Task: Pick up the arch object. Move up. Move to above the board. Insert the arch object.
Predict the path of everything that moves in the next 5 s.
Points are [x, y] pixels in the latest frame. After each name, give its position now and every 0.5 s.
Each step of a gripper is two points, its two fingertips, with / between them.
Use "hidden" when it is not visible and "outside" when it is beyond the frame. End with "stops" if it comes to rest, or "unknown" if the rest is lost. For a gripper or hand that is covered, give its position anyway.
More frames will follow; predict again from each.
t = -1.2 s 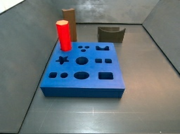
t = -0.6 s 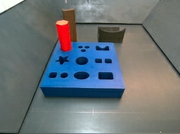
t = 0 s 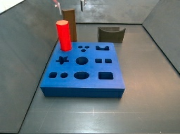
brown arch block: [70, 26] [71, 26] [73, 25] [73, 25] [73, 20] [73, 14] [74, 5] [75, 0] [78, 0] [84, 0] [93, 5]
gripper: [82, 12]/[63, 15] [81, 17]/[63, 21] [76, 17]/[68, 18] [76, 16]/[69, 18] [77, 15]/[69, 17] [75, 3]/[67, 5] outside outside outside outside outside

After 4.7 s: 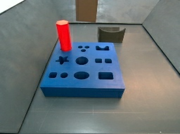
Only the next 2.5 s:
brown arch block: [87, 0] [96, 8] [106, 15] [104, 23] [106, 27] [109, 27]
gripper: outside outside outside [112, 17]/[101, 16] [113, 16]/[102, 16] [116, 17]/[105, 17]

